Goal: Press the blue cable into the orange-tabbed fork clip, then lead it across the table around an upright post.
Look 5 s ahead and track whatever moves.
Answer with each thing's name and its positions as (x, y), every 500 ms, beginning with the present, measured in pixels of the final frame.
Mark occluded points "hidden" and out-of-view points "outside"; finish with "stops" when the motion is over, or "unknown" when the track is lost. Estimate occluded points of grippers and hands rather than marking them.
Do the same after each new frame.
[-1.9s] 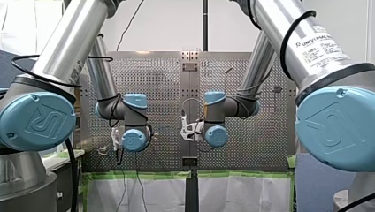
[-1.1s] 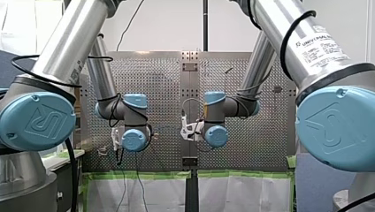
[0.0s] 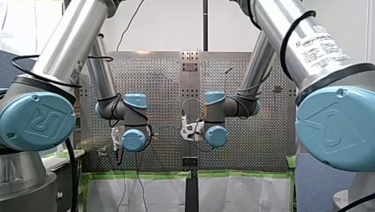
robot's left gripper: (147, 129) (147, 129) (147, 129) (147, 129) (147, 129) (147, 129) (147, 129) (142, 135) (140, 138) (143, 126) (142, 125)
robot's right gripper: (201, 125) (201, 125) (201, 125) (201, 125) (201, 125) (201, 127) (201, 142) (201, 142) (201, 142) (201, 123) (198, 116)

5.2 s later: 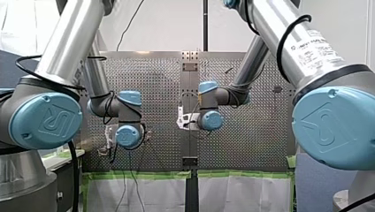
blue cable: (131, 169) (127, 172) (134, 174) (131, 177) (130, 178) (128, 177) (126, 176) stops
robot's left gripper: (141, 129) (139, 136) (144, 138) (140, 150) (138, 151) (131, 149) (132, 147) (134, 145) (135, 144) (134, 141) (132, 142)
robot's right gripper: (194, 121) (190, 137) (191, 144) (190, 145) (188, 145) (186, 144) (186, 143) (187, 142) (190, 142) (192, 138) (193, 138)

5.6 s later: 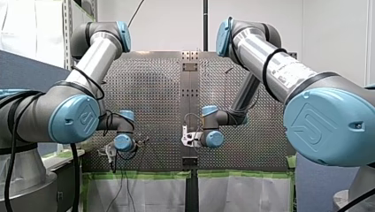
blue cable: (126, 173) (130, 173) (135, 173) (137, 173) stops
robot's left gripper: (134, 146) (134, 152) (133, 154) (134, 147) (136, 146) (141, 146) (139, 146) (138, 146) (138, 145) (143, 144) (147, 139)

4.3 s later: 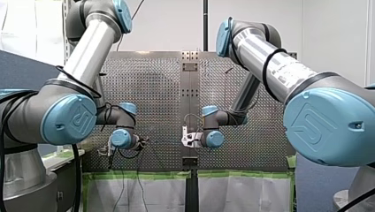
blue cable: (138, 173) (138, 173) (138, 173) (138, 173) (138, 173) (138, 173) (138, 173) (138, 173) (140, 171) (141, 166) (141, 161)
robot's left gripper: (141, 144) (147, 141) (148, 138) (152, 141) (153, 143) (152, 142) (151, 142) (152, 142) (155, 140) (157, 131) (161, 119)
robot's right gripper: (193, 140) (193, 139) (194, 140) (193, 140) (194, 140) (194, 140) (193, 140) (193, 140) (194, 137) (194, 129) (194, 117)

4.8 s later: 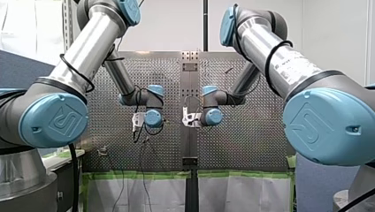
blue cable: (141, 162) (141, 160) (141, 157) (141, 154) (141, 152) (142, 149) (143, 147) (143, 145) (144, 144) (145, 142) (146, 141)
robot's left gripper: (159, 122) (164, 117) (166, 113) (170, 105) (172, 100) (173, 93) (175, 88) (177, 84) (179, 74) (183, 68) (185, 62)
robot's right gripper: (194, 122) (195, 111) (197, 101) (197, 95) (197, 88) (198, 81) (199, 77) (200, 73) (204, 62) (210, 60) (214, 57)

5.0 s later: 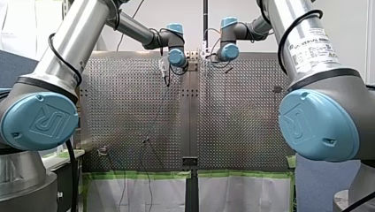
robot's left gripper: (185, 62) (188, 56) (194, 54) (202, 58) (207, 60) (210, 64) (211, 70) (211, 72) stops
robot's right gripper: (214, 57) (219, 55) (225, 54) (231, 53) (236, 54) (239, 56) (245, 57) (247, 64) (248, 77) (250, 86) (249, 87)

